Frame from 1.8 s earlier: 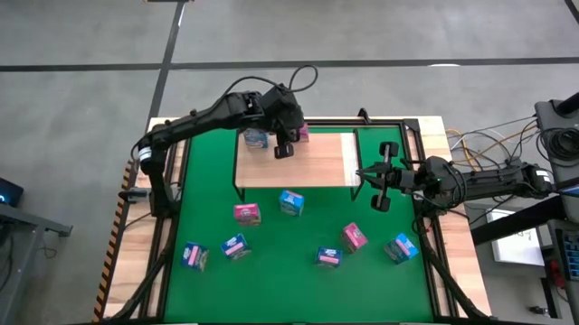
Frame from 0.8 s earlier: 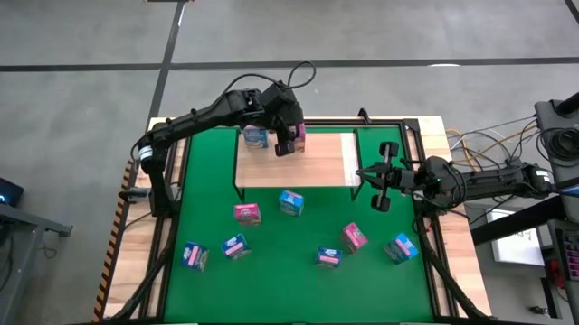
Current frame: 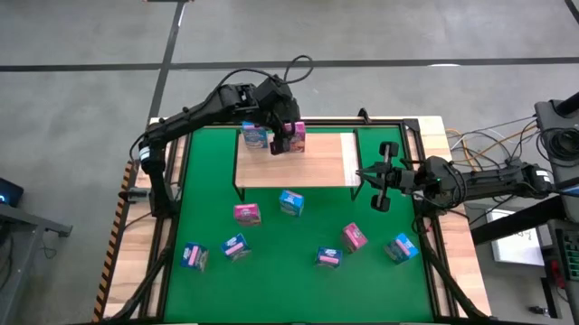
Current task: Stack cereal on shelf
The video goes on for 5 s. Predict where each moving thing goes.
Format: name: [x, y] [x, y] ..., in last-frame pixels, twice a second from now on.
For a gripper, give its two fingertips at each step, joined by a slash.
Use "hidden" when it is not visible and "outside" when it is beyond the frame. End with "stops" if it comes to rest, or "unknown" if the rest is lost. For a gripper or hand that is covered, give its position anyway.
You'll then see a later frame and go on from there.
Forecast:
robot's left gripper: [293, 119]/[295, 135] [294, 118]/[296, 135] [294, 121]/[295, 134] [297, 121]/[298, 132] [302, 121]/[302, 132] [302, 121]/[302, 132] [301, 121]/[302, 135] [293, 135]/[293, 150] [293, 145]/[293, 157] [292, 142]/[292, 142] [291, 138]/[291, 138]

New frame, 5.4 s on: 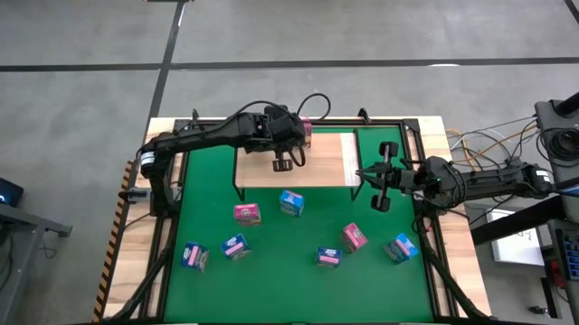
robot's left gripper: [291, 138]/[291, 138] [290, 138]/[290, 138] [287, 136]/[287, 136] [294, 154]/[294, 154] [301, 150]/[301, 150] [301, 145]/[301, 145] [302, 142]/[302, 142] [303, 144]/[303, 144] [304, 155]/[304, 155] [298, 169]/[298, 169] [278, 172]/[278, 172]

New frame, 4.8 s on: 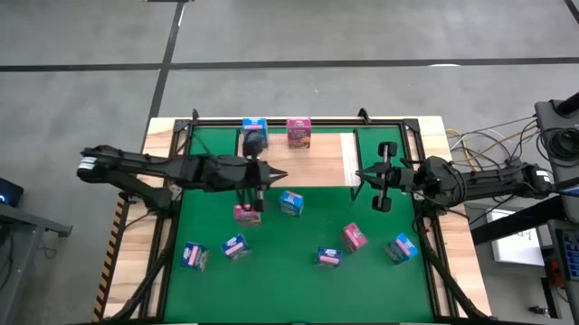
dark blue cereal box: [328, 258] [328, 258] [328, 258] [328, 258] [328, 258] [328, 258] [328, 258] [328, 258] [328, 258] [328, 257] [327, 247]
robot's left gripper: [286, 173]/[286, 173] [269, 169]/[269, 169] [259, 169]/[259, 169] stops
robot's right gripper: [356, 172]/[356, 172] [348, 172]/[348, 172] [322, 180]/[322, 180] [333, 195]/[333, 195] [332, 226]/[332, 226] [332, 248]/[333, 248] [324, 260]/[326, 246] [326, 264]/[329, 248] [327, 262]/[330, 250] [328, 262]/[330, 252] [329, 250]/[330, 240]

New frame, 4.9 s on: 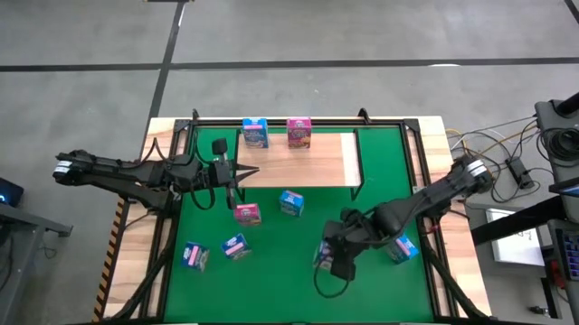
dark blue cereal box: [327, 255] [329, 211] [331, 167] [334, 138] [337, 133] stops
robot's right gripper: [330, 256]/[331, 246] [320, 214]/[321, 204] [330, 164]/[331, 154] [336, 136]/[336, 127] [340, 132]/[340, 124] [338, 131]/[338, 124] [338, 131]/[338, 124] [338, 132]/[338, 122] [337, 132]/[338, 120] [327, 140]/[329, 128] [321, 196]/[320, 191]

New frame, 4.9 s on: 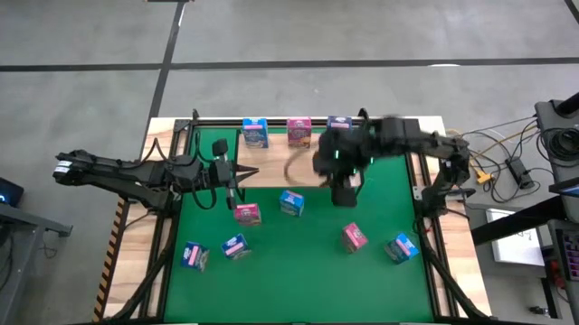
pink cereal box: [354, 237] [354, 237] hidden hidden hidden hidden hidden hidden hidden [315, 158] [310, 157]
robot's right gripper: [321, 185]/[320, 178] [333, 227]/[333, 225] [353, 242]/[356, 239] [348, 242]/[360, 230] [350, 243]/[361, 231] [350, 242]/[358, 234] [349, 243]/[357, 235] [336, 241]/[341, 232] [316, 190]/[321, 179] [316, 161]/[319, 151] [310, 167]/[311, 156]

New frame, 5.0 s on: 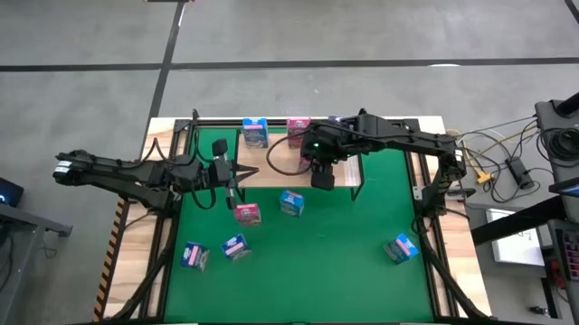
robot's left gripper: [259, 169]/[259, 169] [259, 169]/[259, 169] [259, 169]/[259, 169] [259, 169]/[259, 169] [259, 169]/[259, 169] [265, 171]/[265, 171] [275, 171]/[275, 171] [280, 165]/[280, 165] stops
robot's right gripper: [310, 167]/[311, 156] [308, 166]/[309, 153] [307, 162]/[309, 145] [325, 169]/[326, 160] [326, 165]/[326, 164] [314, 160]/[314, 160] [322, 157]/[322, 157] [318, 166]/[318, 166] [309, 169]/[309, 169] [310, 165]/[310, 165] [318, 166]/[318, 166]

